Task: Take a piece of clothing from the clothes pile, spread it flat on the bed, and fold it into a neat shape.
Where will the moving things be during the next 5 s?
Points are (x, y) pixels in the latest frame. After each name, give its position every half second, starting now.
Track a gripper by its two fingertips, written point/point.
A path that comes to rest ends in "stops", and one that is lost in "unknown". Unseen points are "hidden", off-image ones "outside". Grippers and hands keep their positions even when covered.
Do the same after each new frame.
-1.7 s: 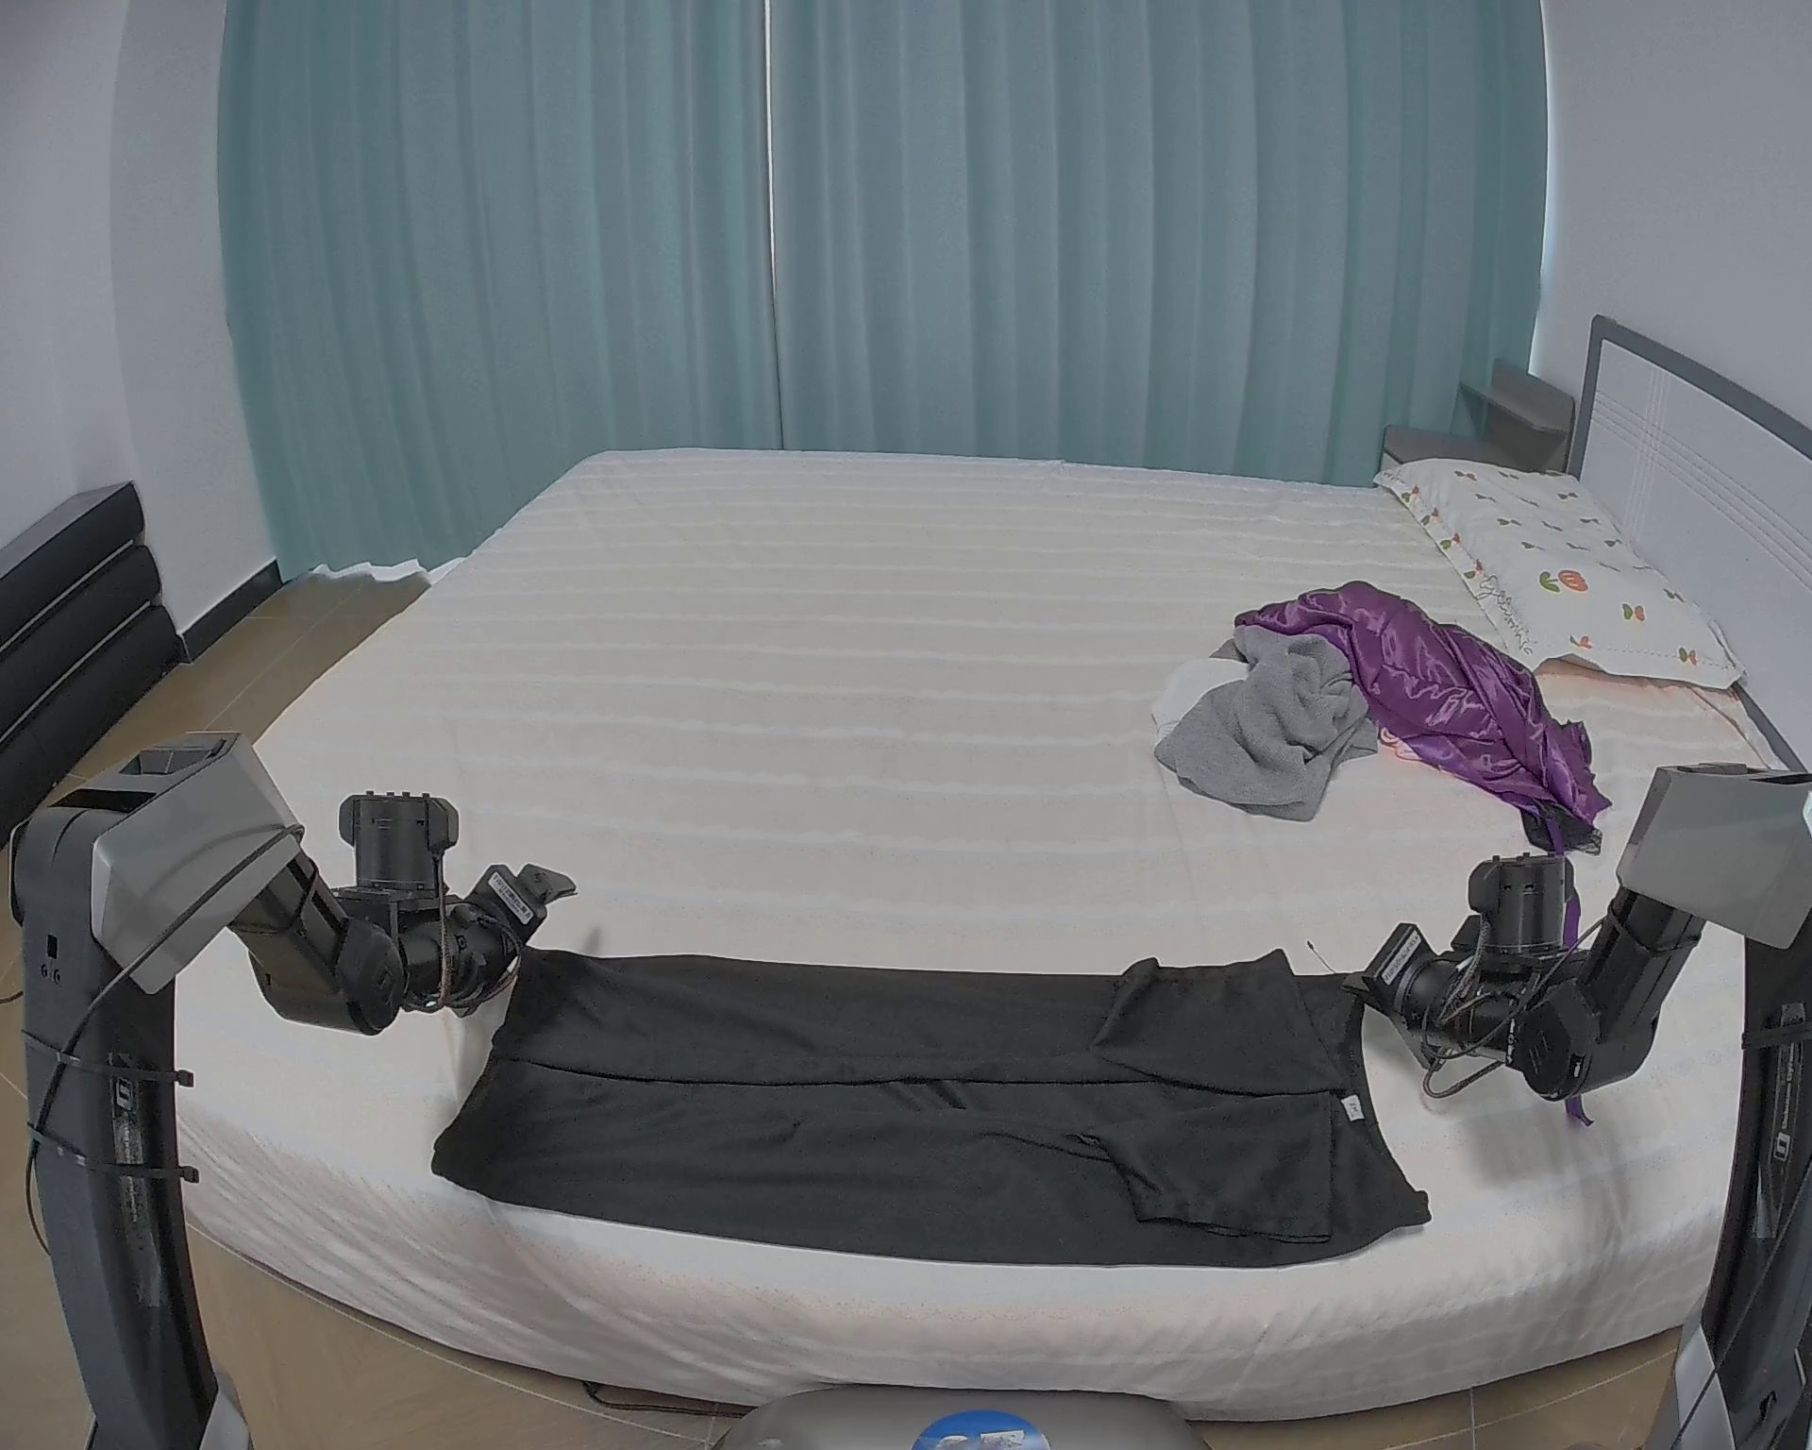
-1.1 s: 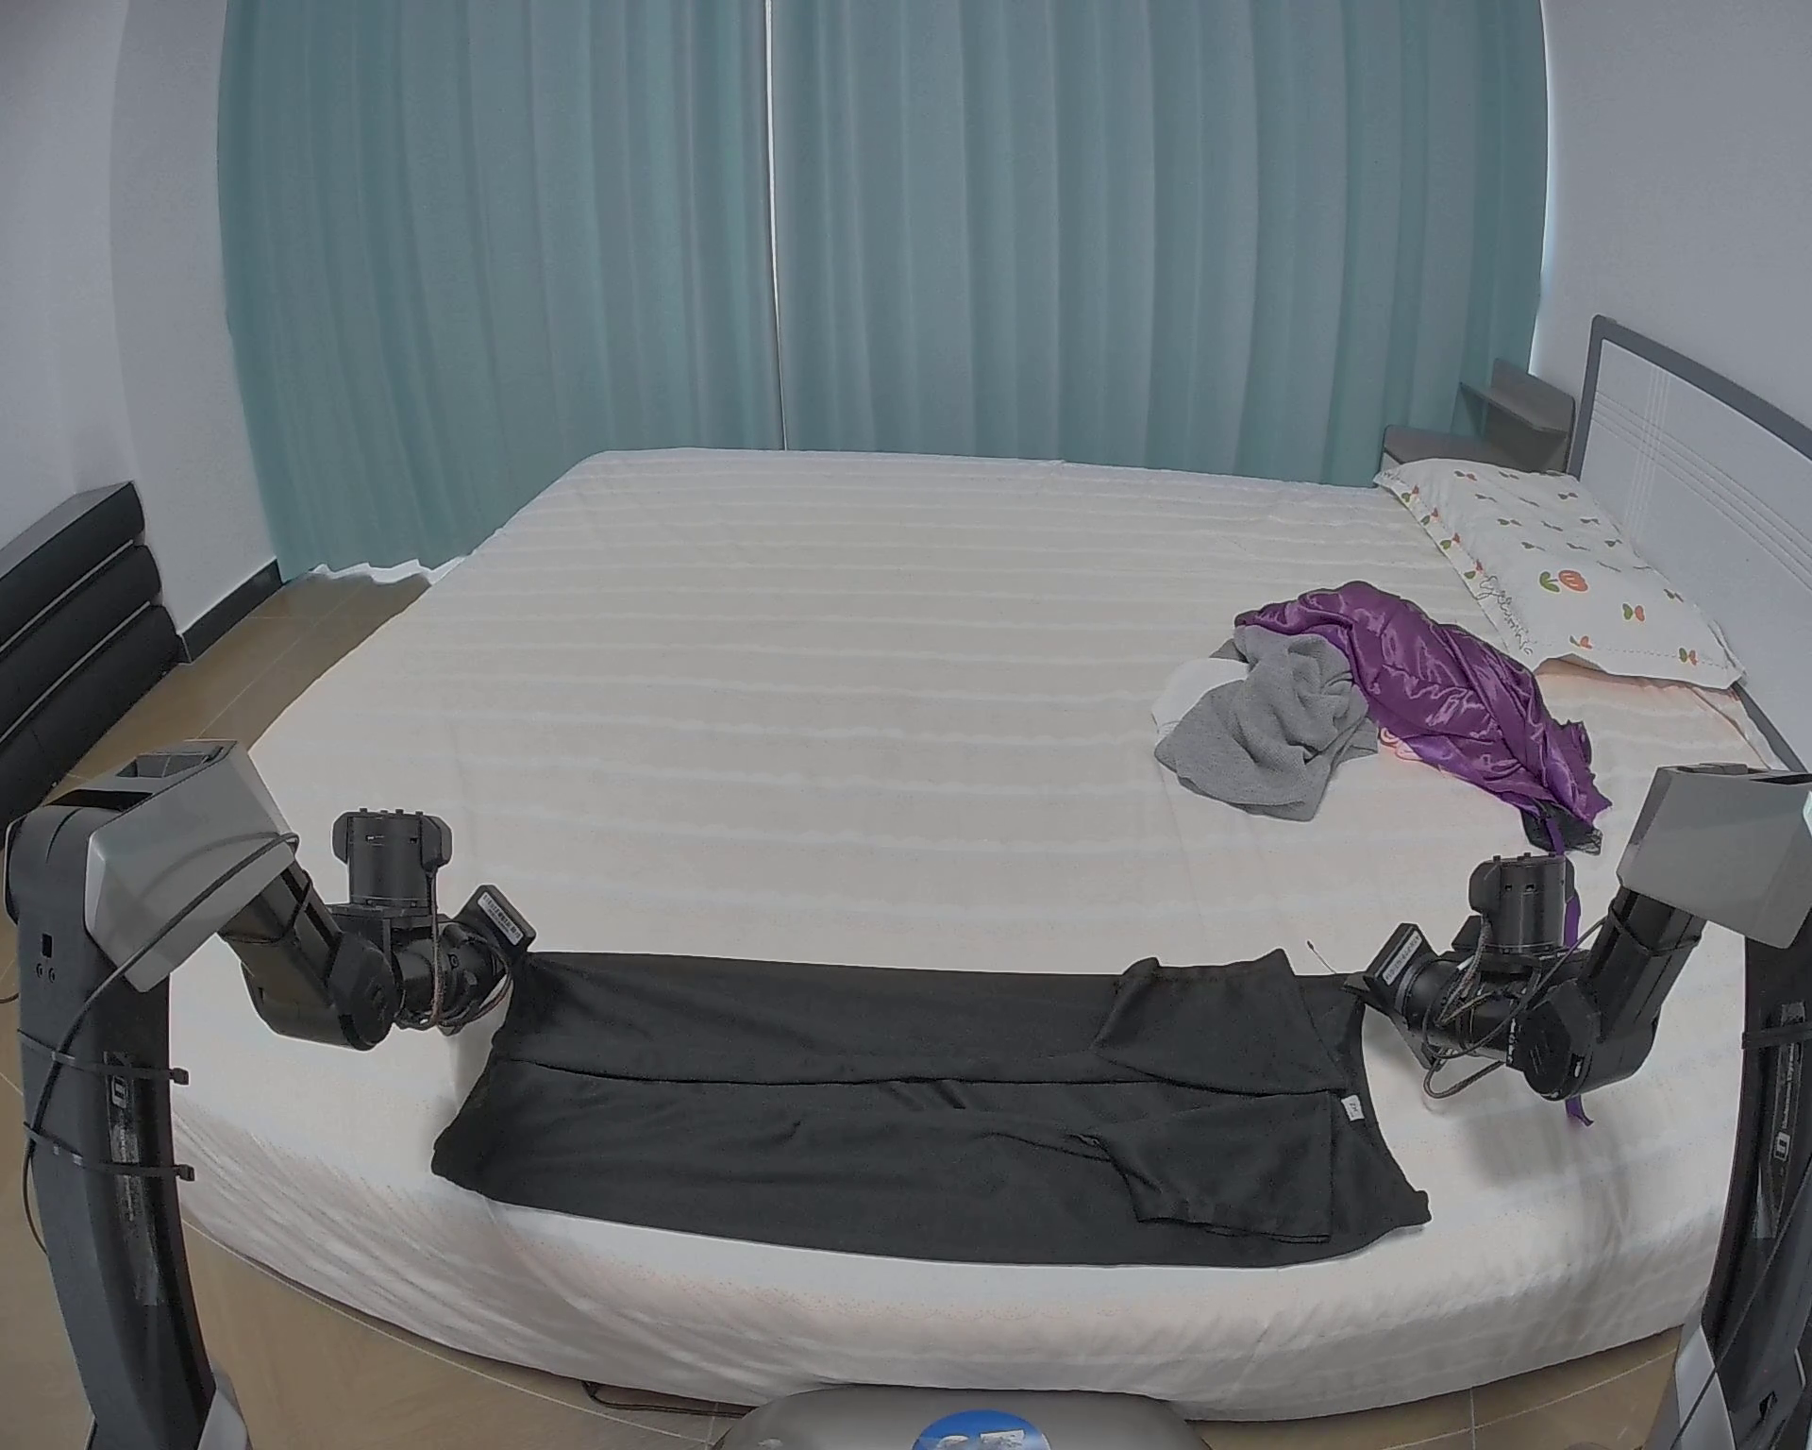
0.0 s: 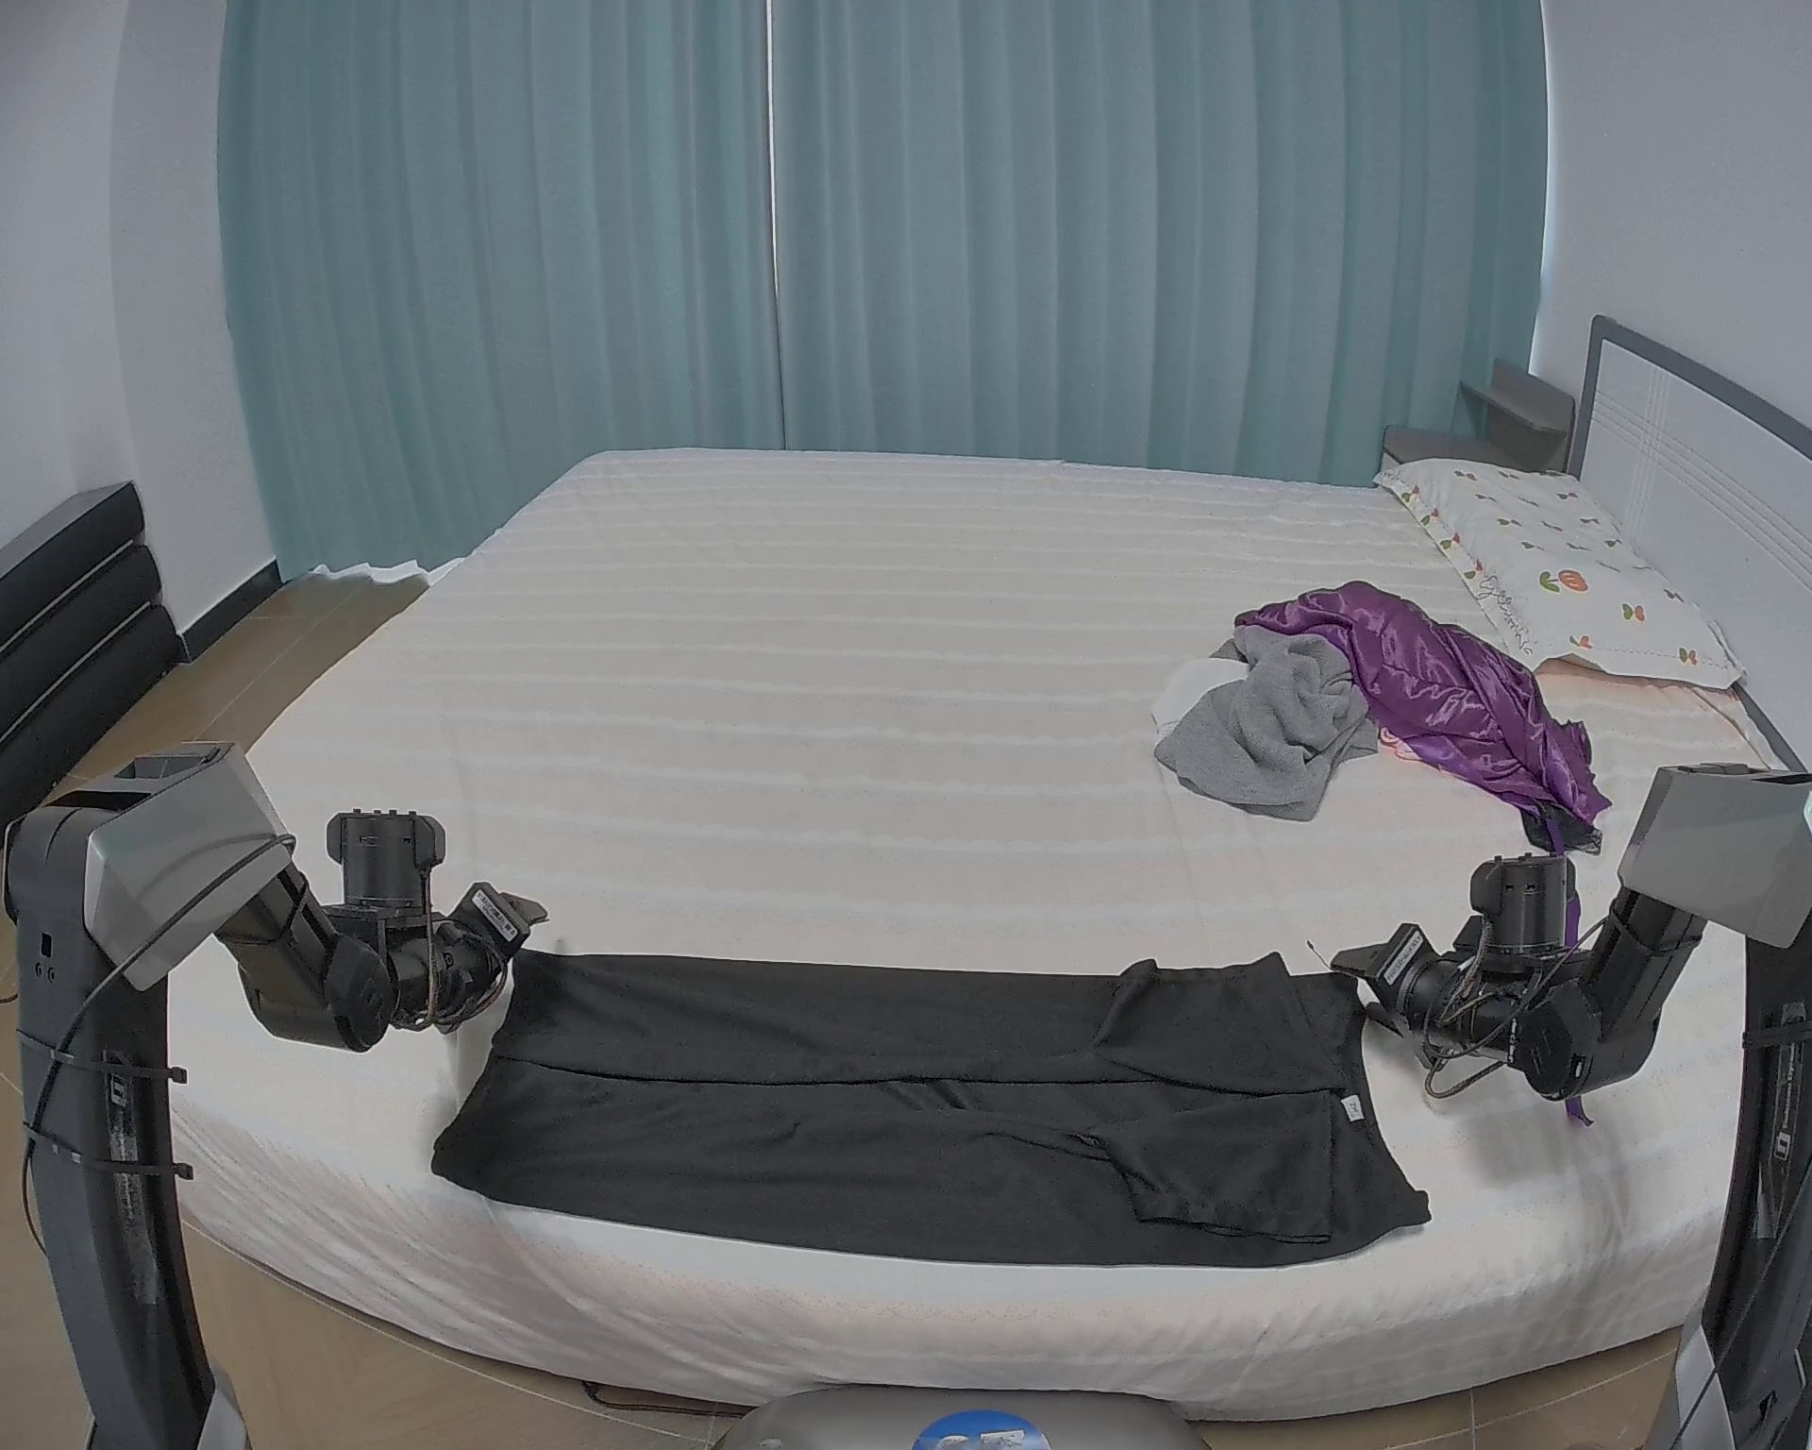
black shirt: (932, 1107) (932, 1107) (932, 1107) (932, 1107) (932, 1107) (932, 1107) (932, 1107) (932, 1102) (927, 1073) (917, 1068) (878, 1070)
robot's left gripper: (490, 974)/(538, 913) (483, 997)/(549, 915) (495, 1037)/(575, 981) (492, 1034)/(578, 996) (492, 1053)/(582, 1023) (535, 1048)/(543, 1045) (531, 1034)/(538, 1031) (531, 1031)/(538, 1027) (544, 993)/(551, 989) (555, 974)/(562, 969) (608, 931)/(615, 926)
robot's right gripper: (1341, 966)/(1371, 1008) (1344, 947)/(1396, 1029) (1347, 949)/(1398, 1032) (1346, 949)/(1398, 1032) (1346, 949)/(1398, 1032) (1346, 949)/(1398, 1032) (1347, 947)/(1398, 1031) (1349, 946)/(1399, 1030) (1353, 934)/(1399, 1023) stops

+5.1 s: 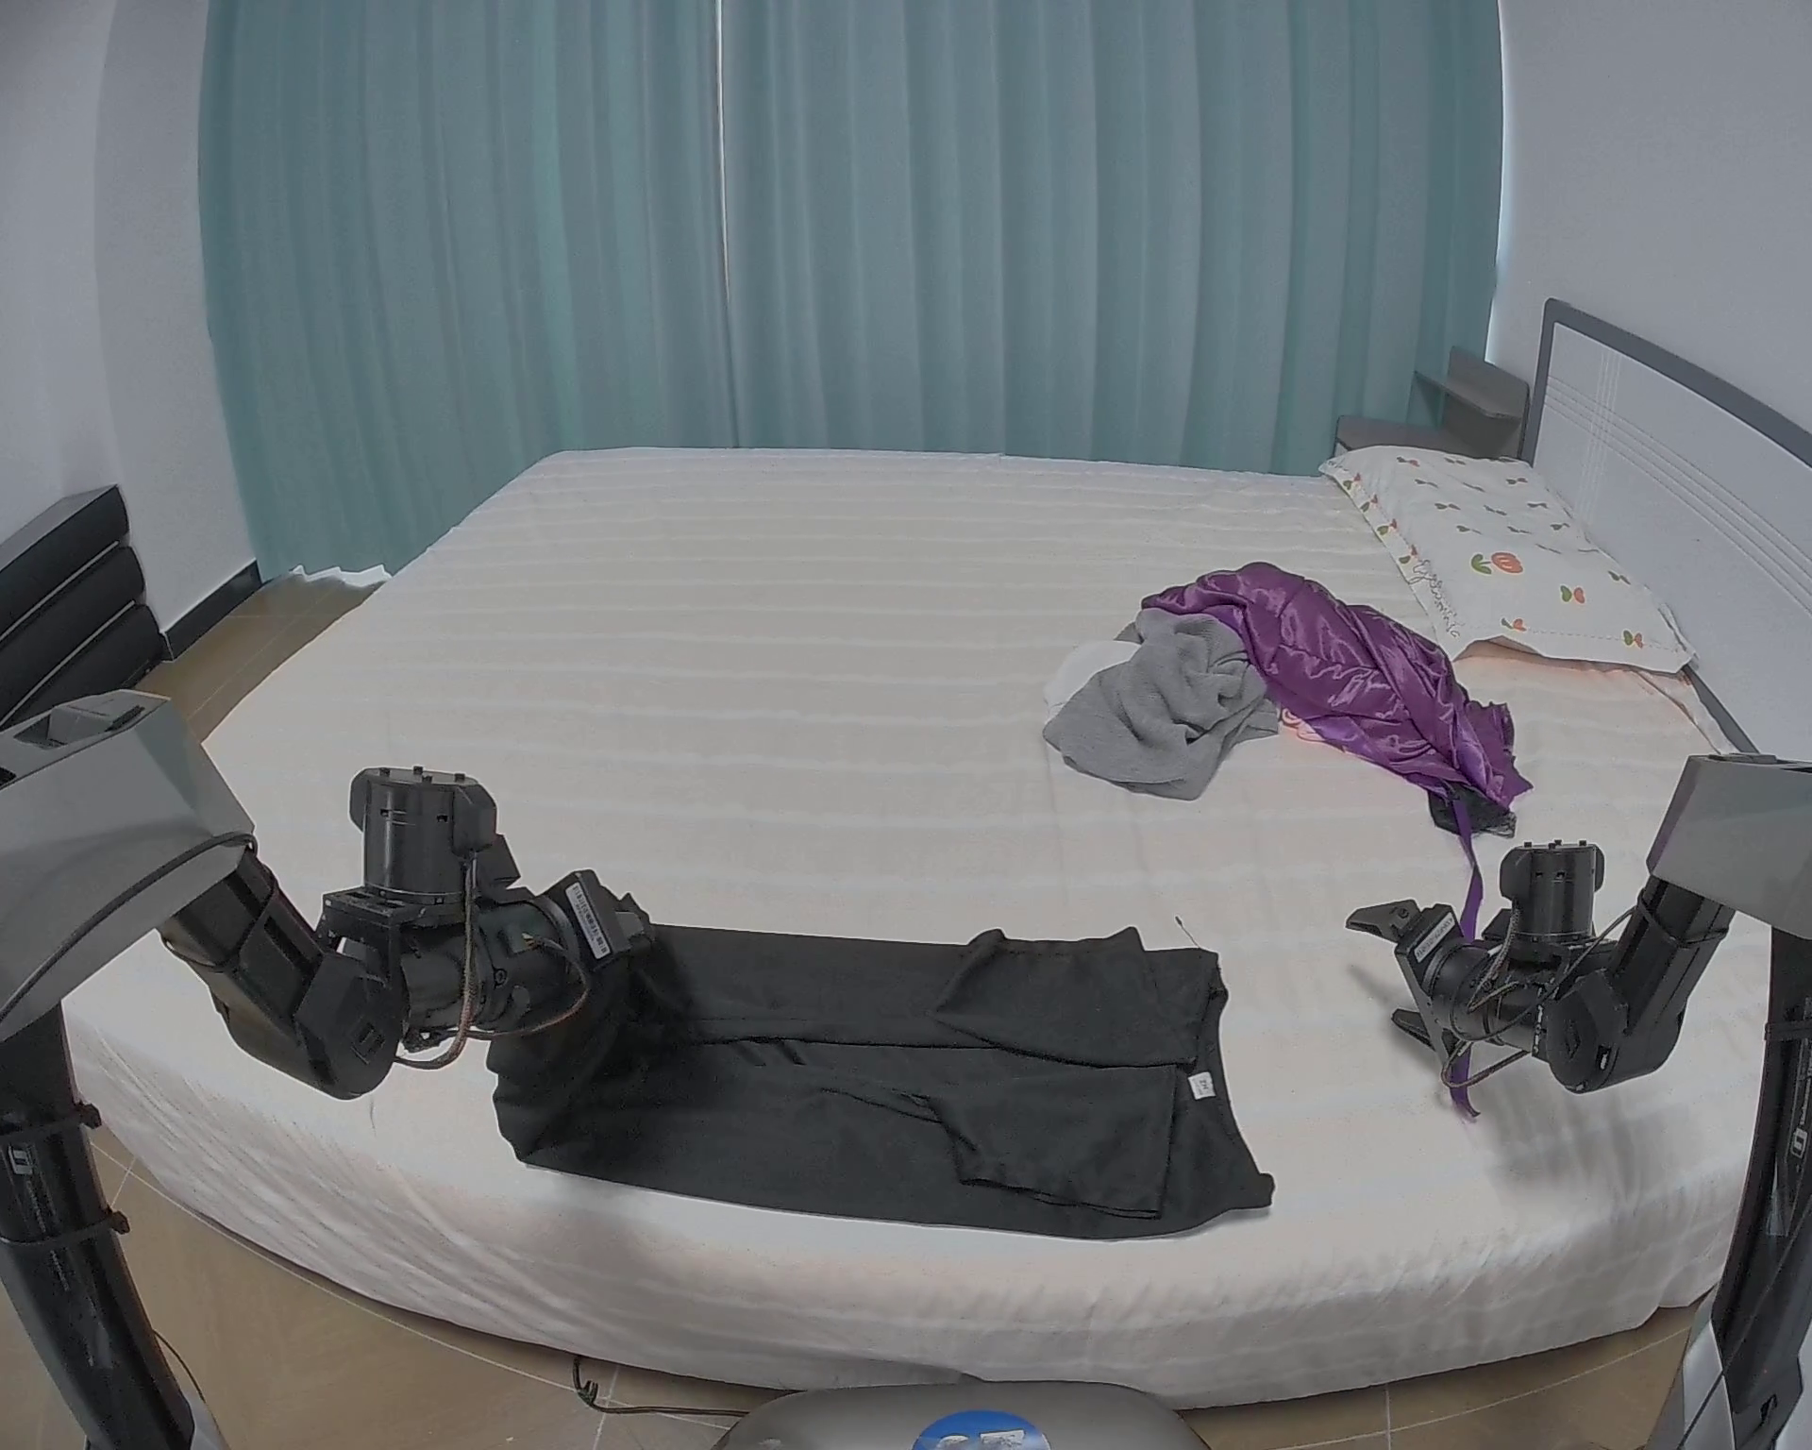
black shirt: (869, 1071) (820, 1075) (785, 1097) (779, 1102) (779, 1102) (779, 1102) (886, 1099) (1025, 1096) (1059, 1110) stops
robot's left gripper: (627, 927)/(635, 921) (772, 918)/(782, 914) (864, 959)/(875, 956) (837, 1022)/(965, 971) (715, 1042)/(815, 952) (632, 1094)/(703, 986) (611, 1092)/(674, 982) stops
robot's right gripper: (1357, 924)/(1400, 1015) (1356, 925)/(1400, 1016) (1356, 925)/(1399, 1016) (1356, 925)/(1399, 1016) (1355, 926)/(1399, 1017) (1355, 921)/(1398, 1014) (1253, 950)/(1318, 1037) (1125, 1032)/(1235, 1082) (1120, 1090)/(1254, 1101) (1231, 1174)/(1364, 1167) (1230, 1136)/(1350, 1149)

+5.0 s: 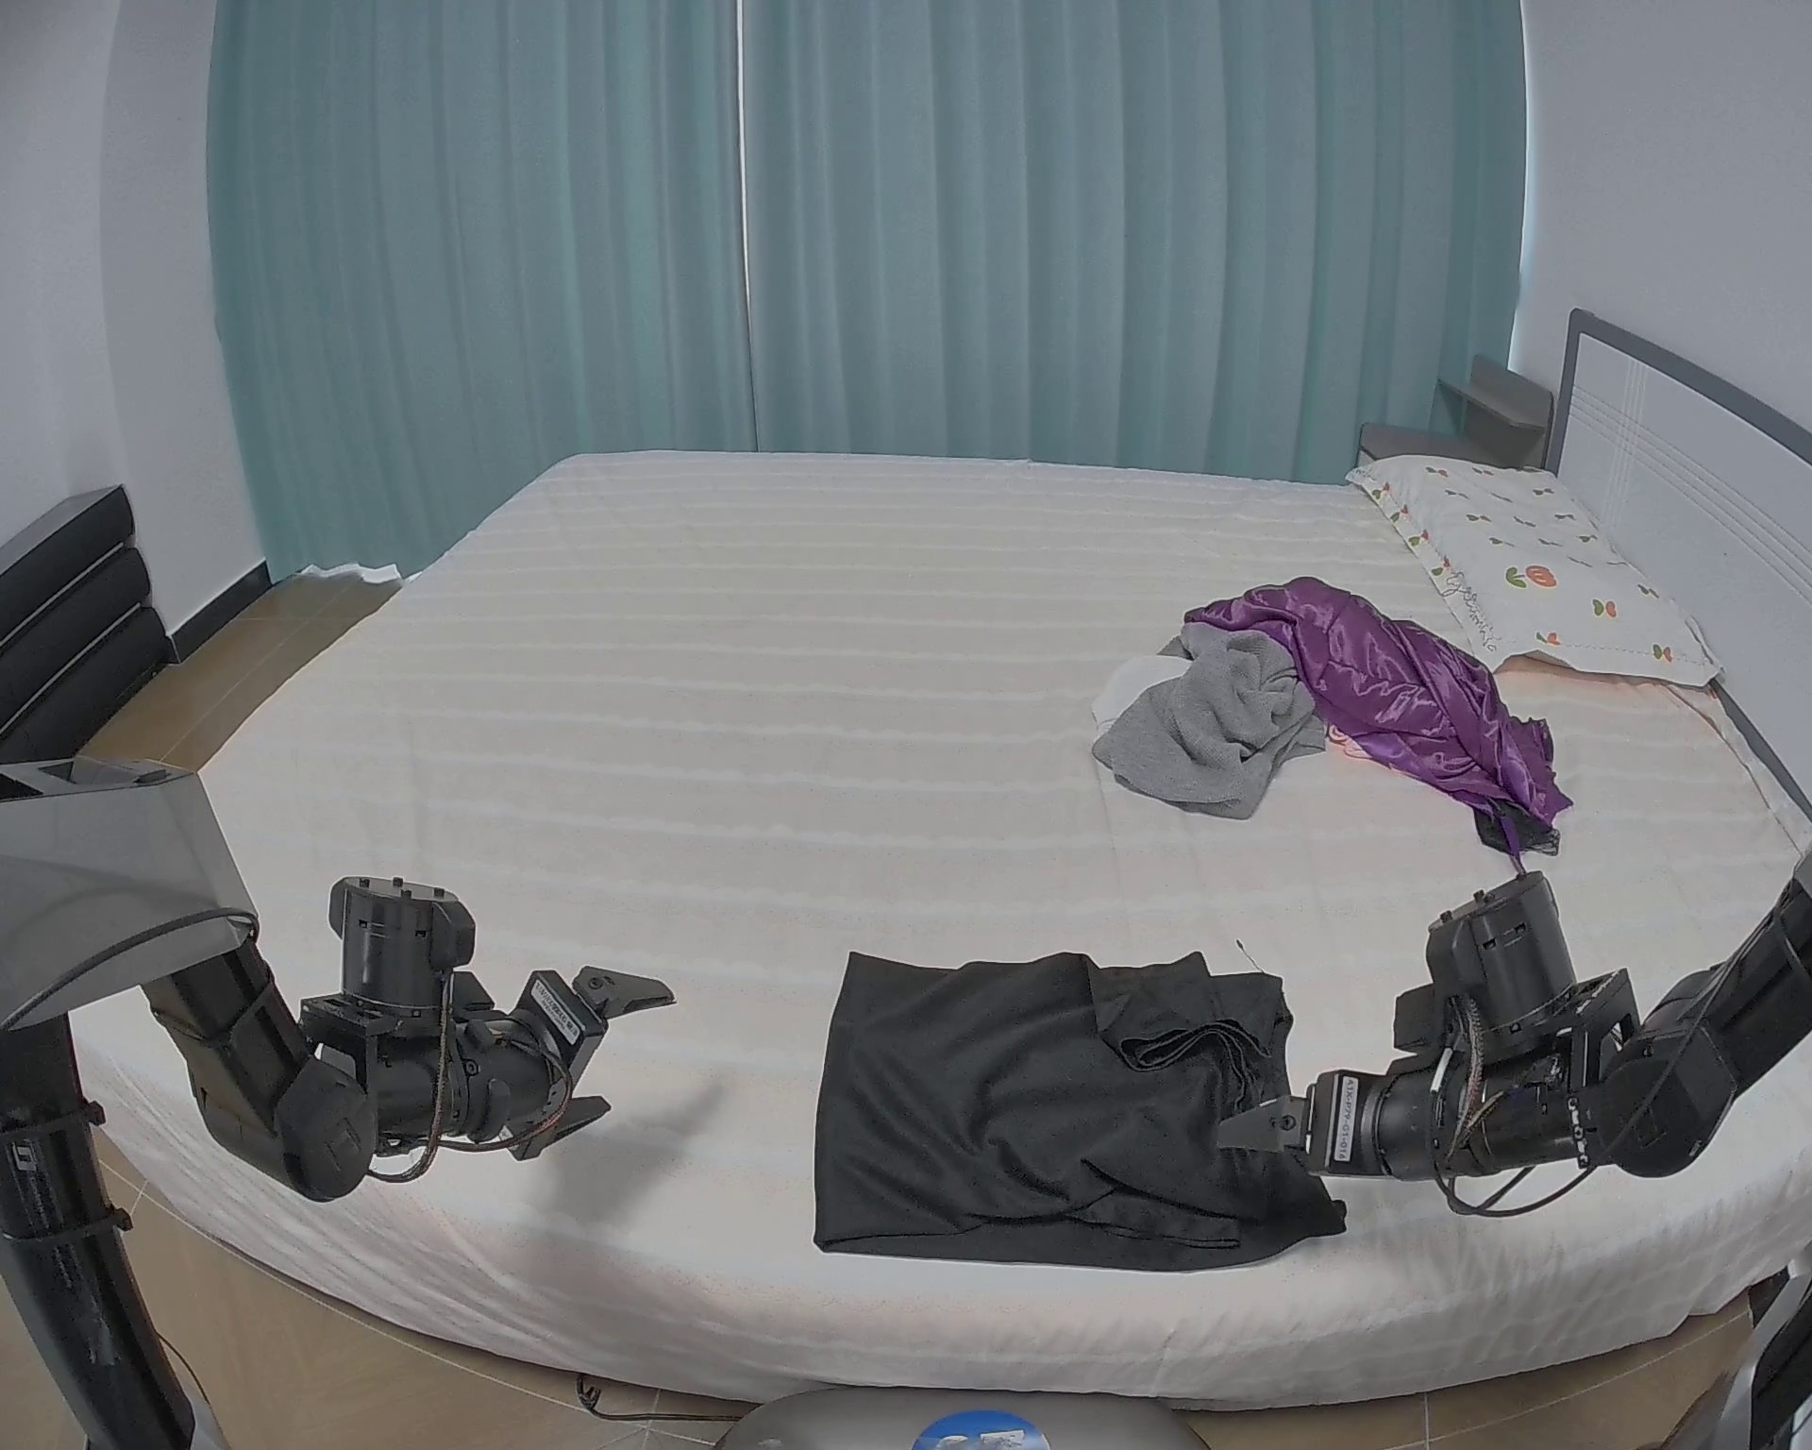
robot's left gripper: (605, 1098)/(666, 993) (605, 1098)/(666, 992) (605, 1098)/(666, 993) (605, 1098)/(666, 993) (605, 1098)/(666, 993) (606, 1098)/(667, 993) (606, 1099)/(667, 993) (606, 1099)/(667, 993) (606, 1096)/(667, 991) (598, 1085)/(661, 980) (663, 1021)/(730, 919)
robot's right gripper: (1230, 1136)/(1350, 1149) (1177, 1155)/(1289, 1179) (1241, 1194)/(1247, 1195) (1296, 1197)/(1301, 1199) (1268, 1168)/(1358, 1184) (1125, 1049)/(1230, 1104) (1079, 992)/(1177, 1052) (1221, 911)/(1299, 984) (1179, 918)/(1258, 985) (1244, 956)/(1248, 959) (1266, 953)/(1269, 957)

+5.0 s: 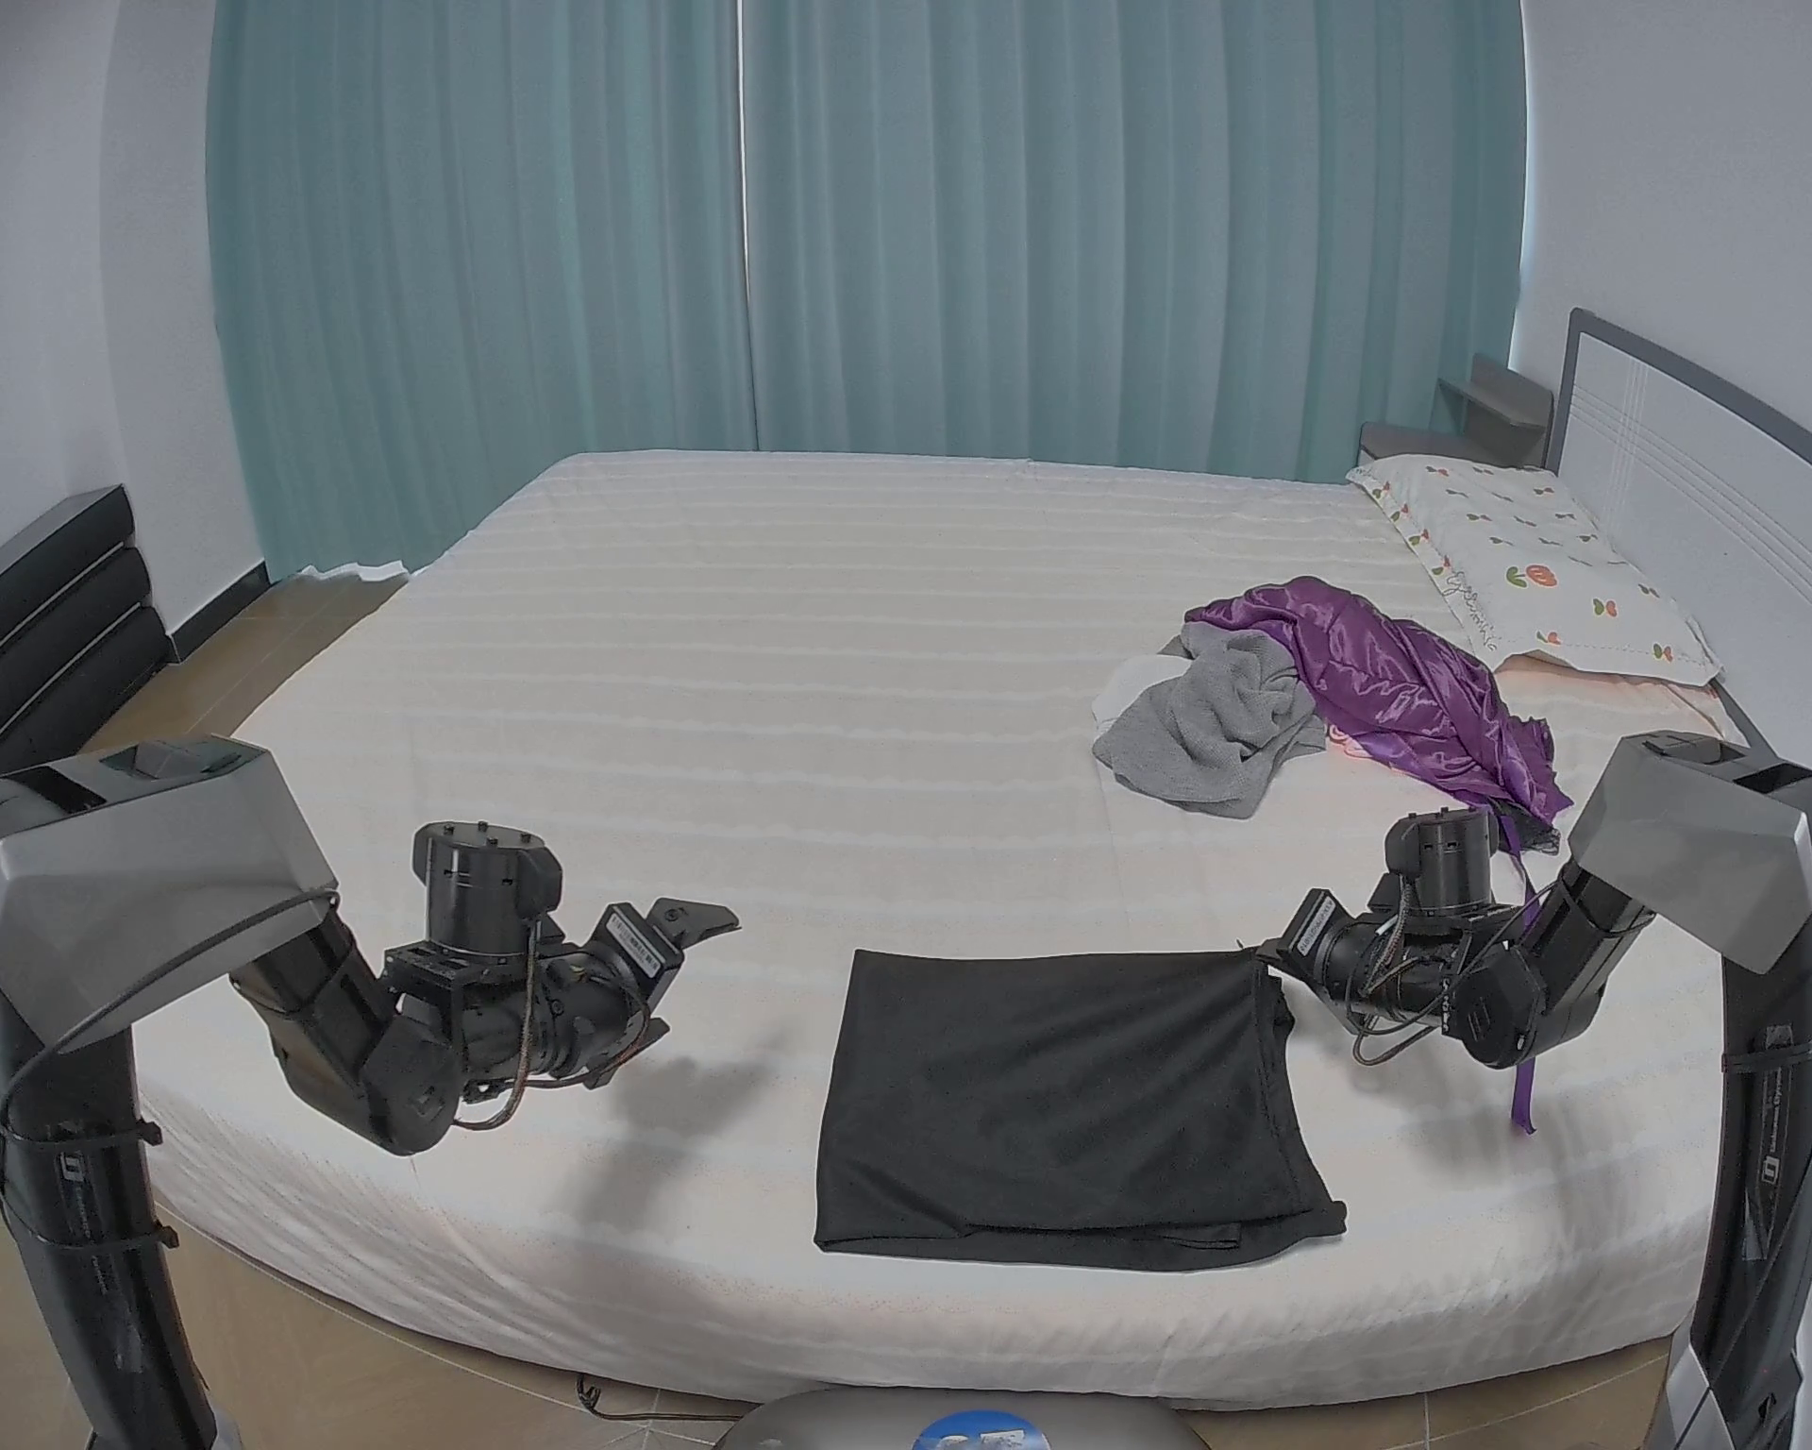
robot's left gripper: (663, 1021)/(730, 919) (788, 996)/(878, 911) (839, 991)/(930, 913) (869, 952)/(874, 947) (837, 985)/(897, 931) (728, 1065)/(805, 962) (654, 1051)/(701, 931) stops
robot's right gripper: (1266, 953)/(1269, 957) (1272, 955)/(1276, 959) (1276, 957)/(1279, 961) (1296, 945)/(1300, 949) (1277, 939)/(1307, 974) (1264, 1004)/(1333, 1073) (1250, 1112)/(1325, 1154) (1275, 1171)/(1291, 1177) (1303, 1188)/(1308, 1189) (1325, 1188)/(1330, 1188) (1289, 1092)/(1366, 1118)

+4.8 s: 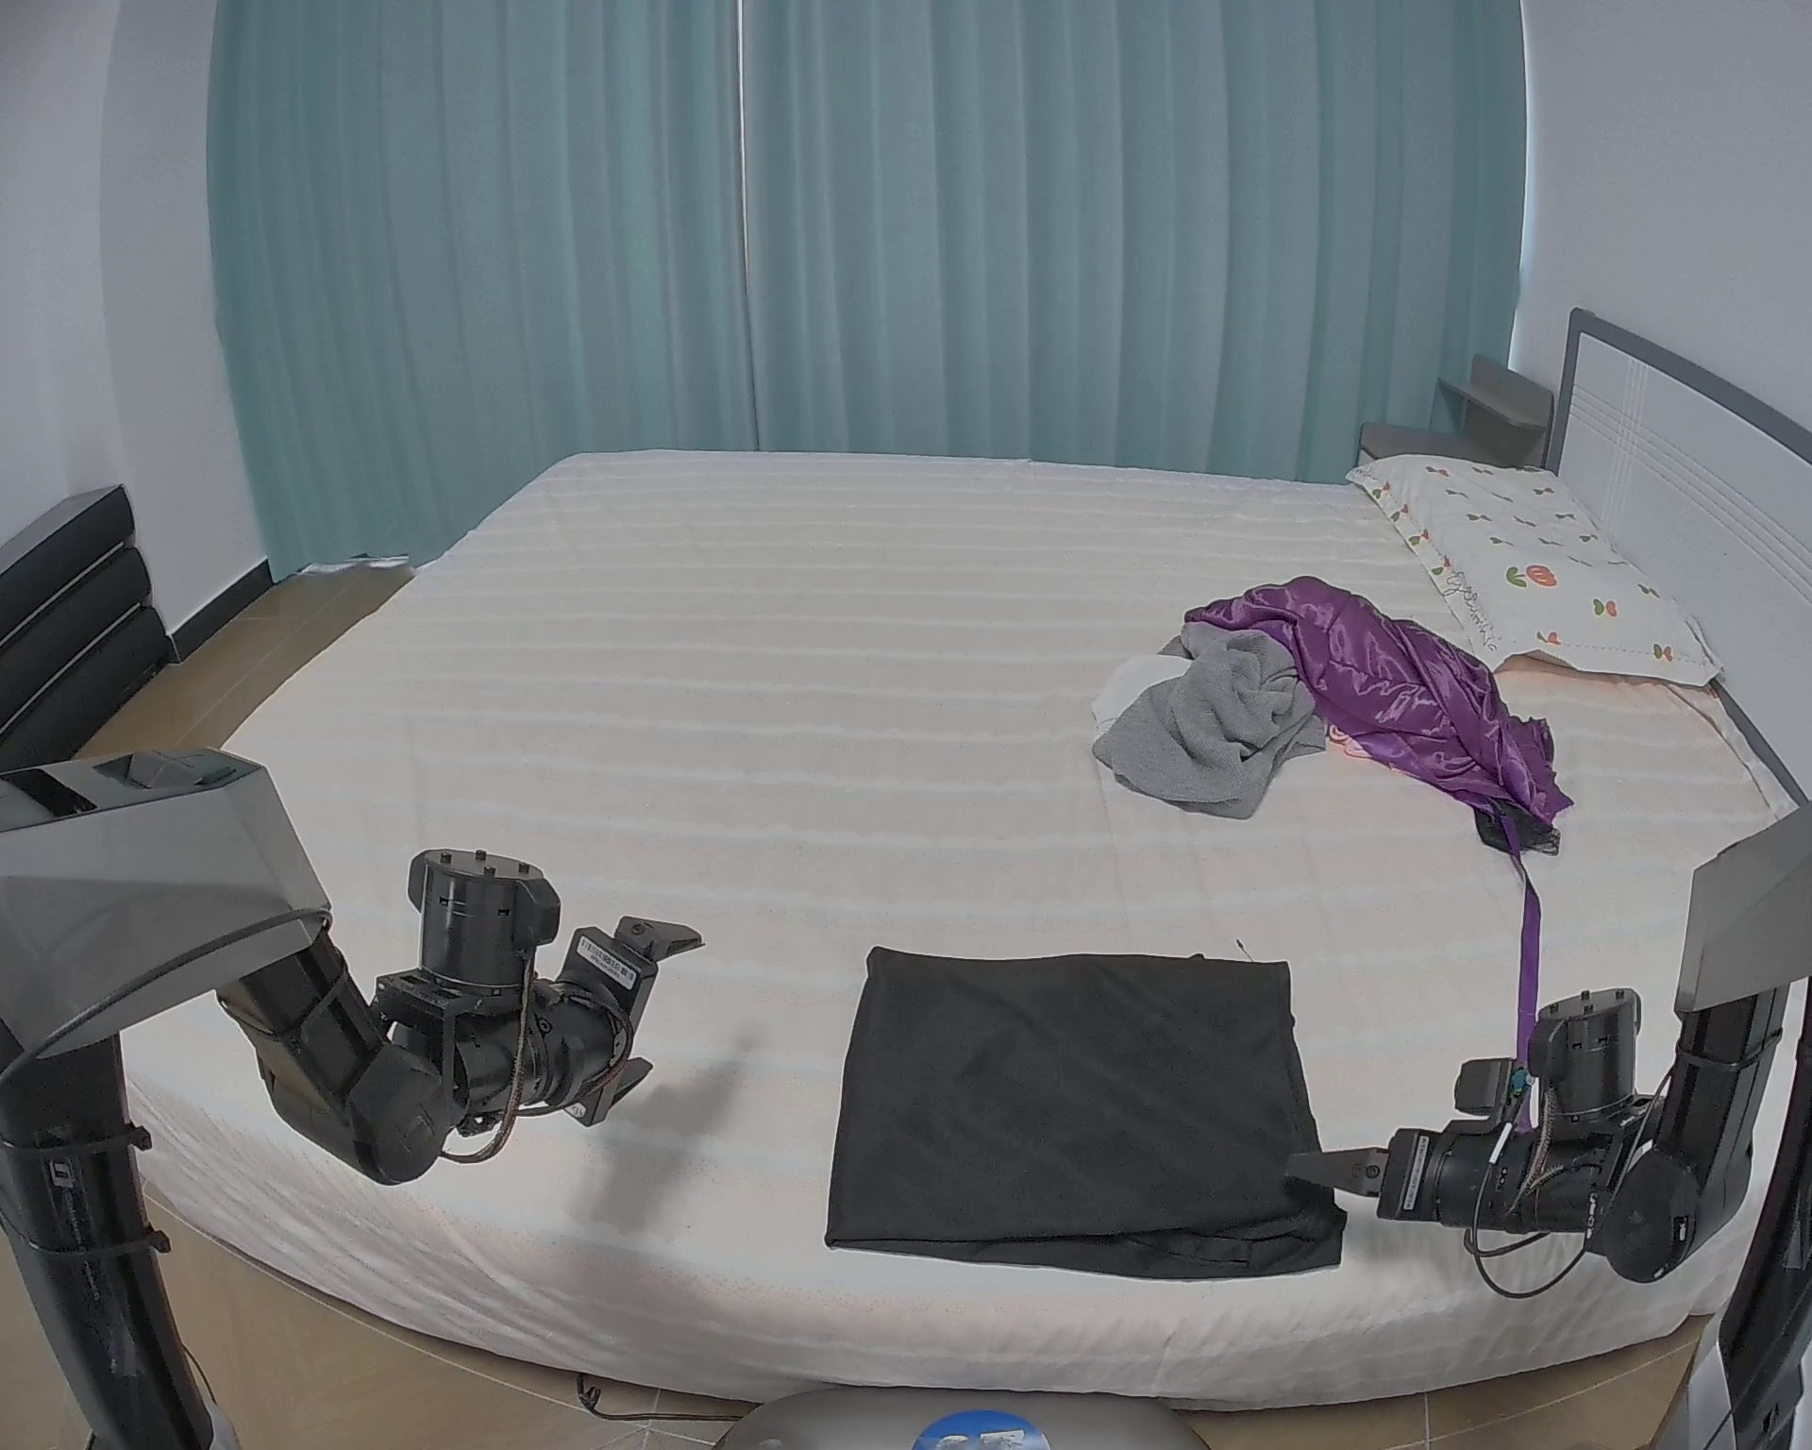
black shirt: (1079, 1113) (1080, 1113) (1081, 1113) (1082, 1113) (1082, 1113) (1082, 1113) (1079, 1080) (1066, 1063) (973, 1072) (929, 1083) (926, 1090)
robot's left gripper: (647, 1059)/(693, 937) (647, 1060)/(693, 938) (646, 1061)/(693, 940) (646, 1061)/(693, 940) (646, 1061)/(693, 940) (644, 1071)/(695, 952) (652, 1070)/(708, 955) (659, 1051)/(713, 935) (661, 1051)/(721, 938) (653, 1048)/(742, 972) (691, 1044)/(783, 980)
robot's right gripper: (1295, 1164)/(1364, 1174) (1255, 981)/(1327, 1026) (1228, 937)/(1270, 973) (1273, 942)/(1276, 945) (1277, 946)/(1287, 955) (1289, 957)/(1350, 1033) (1328, 967)/(1373, 1059) (1335, 974)/(1376, 1068) (1336, 970)/(1376, 1063) (1332, 980)/(1373, 1072) (1330, 985)/(1372, 1076)

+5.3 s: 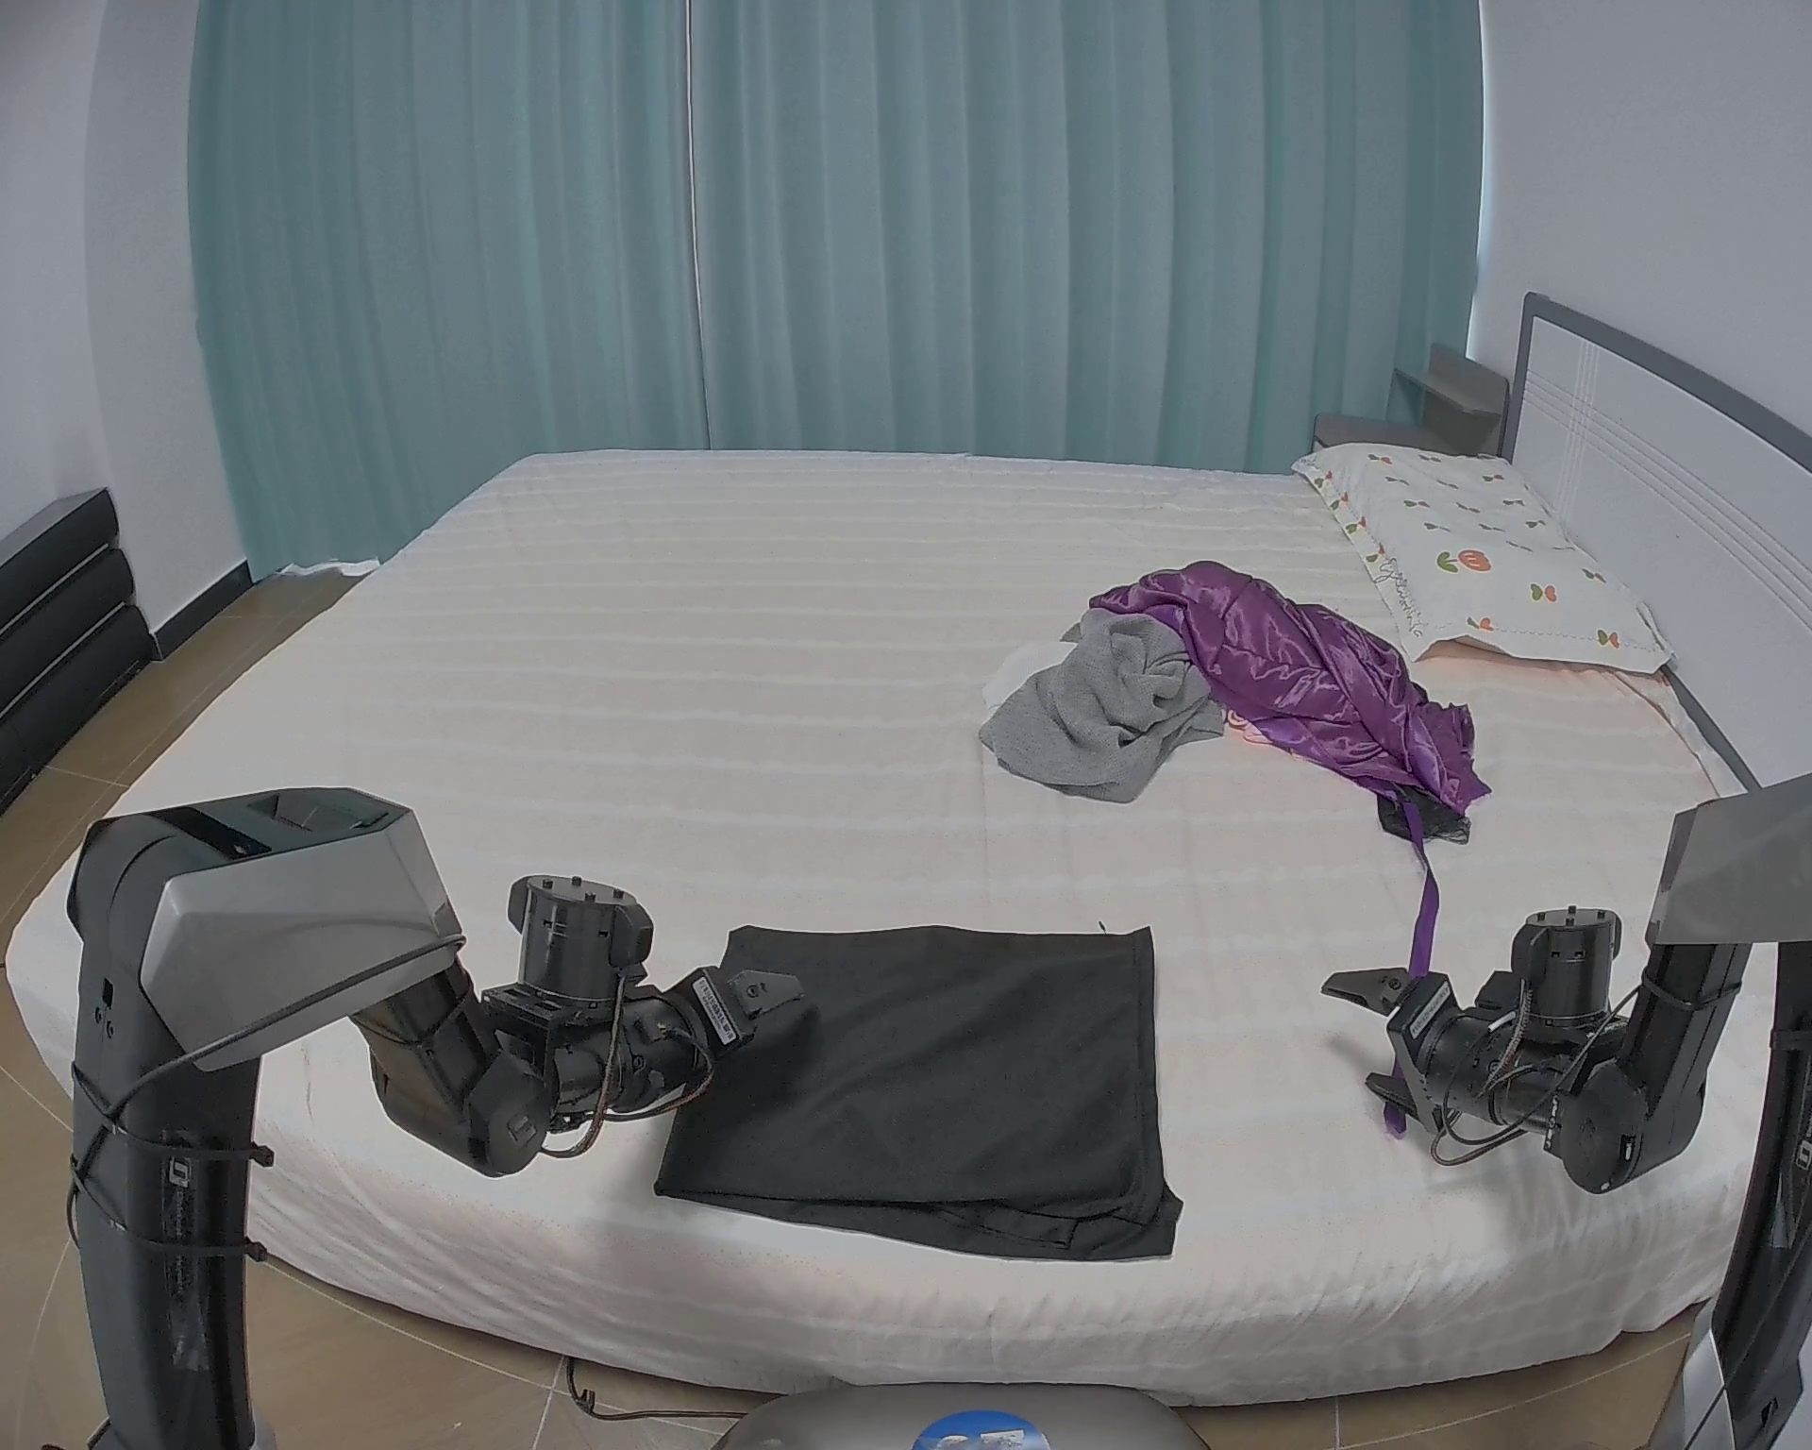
robot's left gripper: (703, 1045)/(793, 986) (726, 1022)/(731, 1018) (725, 1017)/(730, 1013) (723, 1014)/(728, 1009) (702, 1013)/(707, 1008) (679, 1013)/(684, 1008) (678, 1011)/(683, 1006) (682, 1002)/(687, 996) (683, 1002)/(688, 997) (638, 1043)/(711, 955) (568, 958)/(624, 845)
robot's right gripper: (1330, 987)/(1372, 1078) (1331, 987)/(1372, 1078) (1330, 987)/(1371, 1078) (1330, 988)/(1372, 1079) (1330, 989)/(1371, 1080) (1329, 987)/(1370, 1078) (1312, 988)/(1355, 1079) (1272, 1002)/(1320, 1089) (1258, 1016)/(1309, 1101) (1258, 1018)/(1309, 1103) (1315, 975)/(1361, 1065)

